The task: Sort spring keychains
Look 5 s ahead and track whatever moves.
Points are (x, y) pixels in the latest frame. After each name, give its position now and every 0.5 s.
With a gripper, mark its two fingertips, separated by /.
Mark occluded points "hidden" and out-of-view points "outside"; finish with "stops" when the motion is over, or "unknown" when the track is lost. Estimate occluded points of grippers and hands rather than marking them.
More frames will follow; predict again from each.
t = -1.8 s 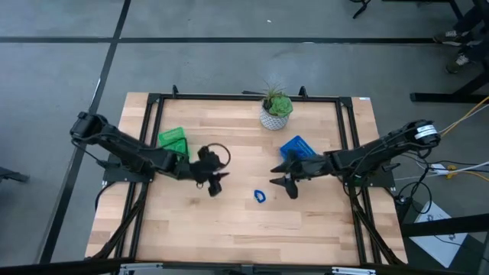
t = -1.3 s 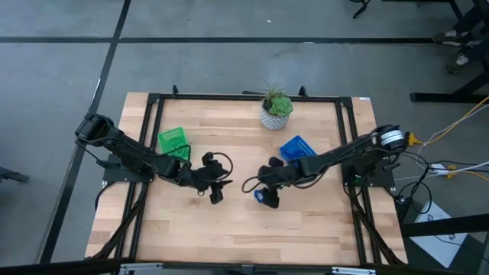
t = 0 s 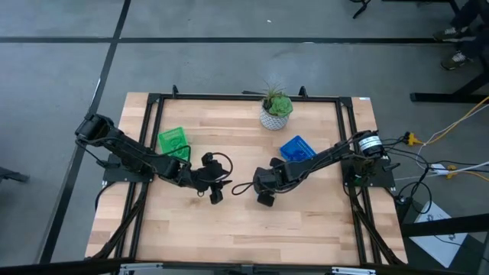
robot's right gripper: (262, 184)/(264, 179) (263, 181)/(263, 180) (260, 180)/(260, 180) (258, 182)/(258, 181) (272, 178)/(272, 178) (283, 162)/(283, 162) (301, 148)/(301, 147) (302, 151)/(302, 151) (296, 153)/(301, 149) (293, 161)/(301, 154) (275, 194)/(271, 184)

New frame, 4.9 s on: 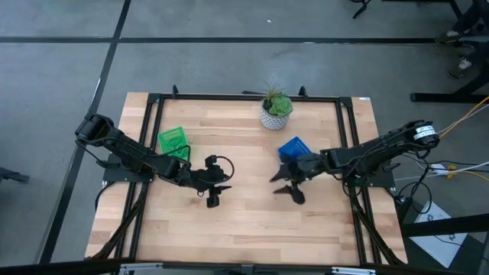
robot's left gripper: (231, 179)/(231, 187) (231, 180)/(231, 188) (231, 180)/(231, 187) (231, 179)/(232, 186) (227, 176)/(228, 184) (204, 170)/(202, 177) (199, 159)/(198, 166) (196, 154)/(195, 162) stops
robot's right gripper: (272, 189)/(270, 179) (294, 192)/(287, 182) (316, 194)/(307, 184) (321, 189)/(313, 179) (317, 180)/(311, 169) stops

